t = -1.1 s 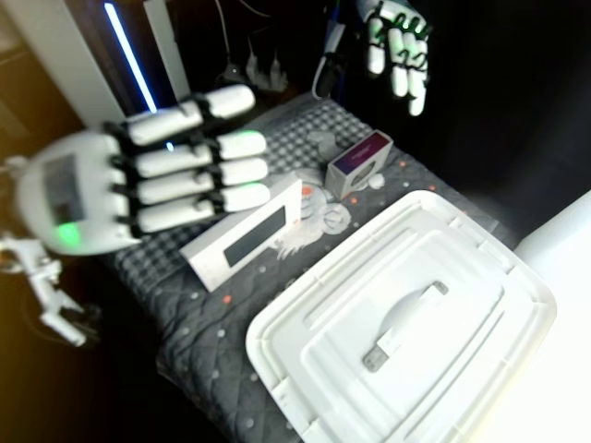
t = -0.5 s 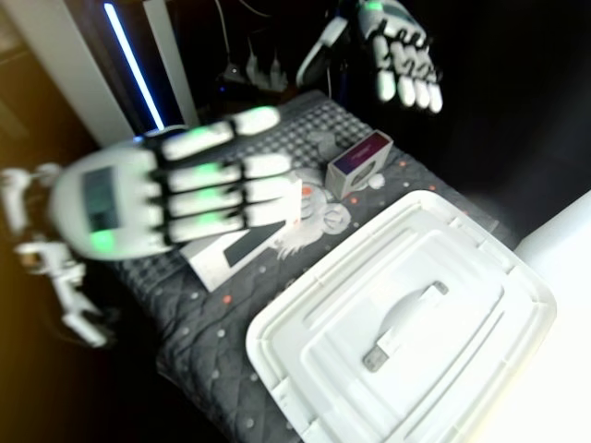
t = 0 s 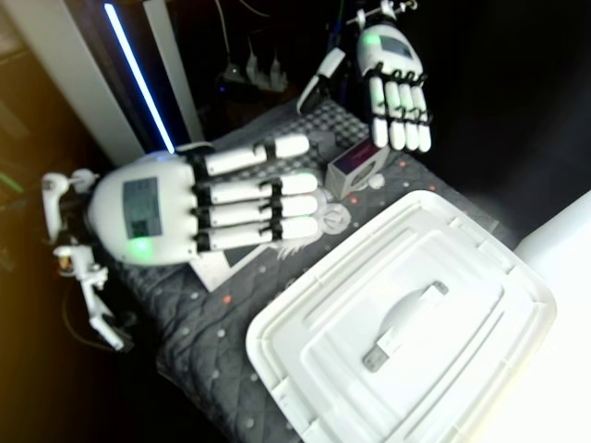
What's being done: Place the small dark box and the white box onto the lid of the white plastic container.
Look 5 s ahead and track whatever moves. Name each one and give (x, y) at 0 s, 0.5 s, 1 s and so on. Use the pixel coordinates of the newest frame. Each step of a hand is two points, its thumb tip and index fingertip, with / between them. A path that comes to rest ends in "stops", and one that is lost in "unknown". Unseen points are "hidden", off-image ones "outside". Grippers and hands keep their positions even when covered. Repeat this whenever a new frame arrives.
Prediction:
small dark purple-topped box: (359, 164) (359, 164) (354, 160) (351, 157) (359, 159) (366, 161) (390, 173) (421, 192) (446, 220) (447, 250) (447, 256)
long white box: (245, 233) (245, 233) (243, 234) (241, 237) (238, 244) (235, 251) (252, 262) (296, 290) (336, 330) (355, 346) (359, 349)
left robot hand: (226, 175)/(308, 143) (224, 183)/(315, 163) (226, 198)/(297, 184) (227, 212)/(282, 204) (221, 223)/(281, 216) (214, 233)/(280, 228) (229, 236)/(303, 229) (269, 256)/(363, 252) (302, 292)/(416, 290) (308, 296)/(446, 281) (272, 244)/(415, 224)
right robot hand: (301, 112)/(380, 146) (306, 115)/(384, 151) (325, 129)/(370, 163) (341, 140)/(360, 172) (349, 137)/(369, 172) (357, 135)/(378, 172) (378, 149)/(405, 185) (404, 176)/(447, 207) (417, 200)/(489, 231) (399, 202)/(504, 253) (374, 164)/(490, 194)

